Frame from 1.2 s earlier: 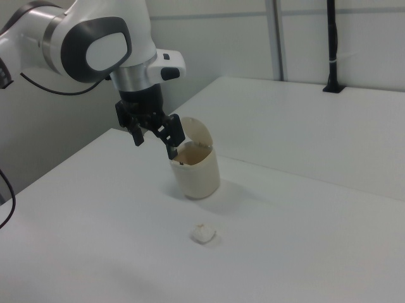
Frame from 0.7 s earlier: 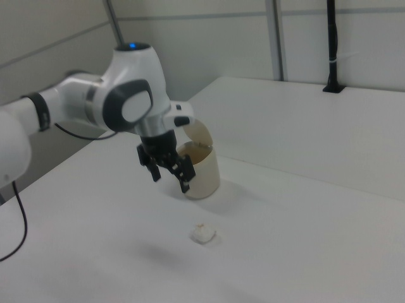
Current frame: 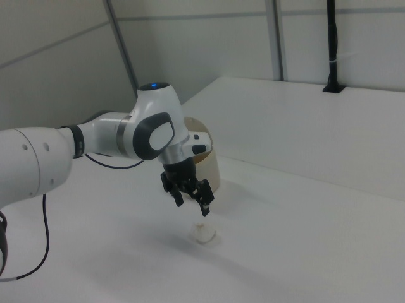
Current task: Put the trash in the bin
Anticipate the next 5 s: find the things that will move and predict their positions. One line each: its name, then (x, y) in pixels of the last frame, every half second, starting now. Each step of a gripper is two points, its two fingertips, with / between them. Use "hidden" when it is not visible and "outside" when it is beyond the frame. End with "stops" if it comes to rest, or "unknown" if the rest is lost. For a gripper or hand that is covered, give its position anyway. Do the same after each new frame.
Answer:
crumpled white paper: (203, 234) (203, 234) (202, 219) (197, 197) (175, 148) hidden hidden hidden hidden hidden hidden
gripper: (205, 213)/(181, 205) (209, 236)/(188, 229) (216, 244)/(199, 240) (209, 204)/(203, 202) (186, 153)/(185, 152) (184, 155)/(183, 154) (192, 155)/(184, 148) (193, 153)/(180, 139) (182, 167)/(165, 158) (176, 166)/(153, 163) (204, 174)/(177, 169)

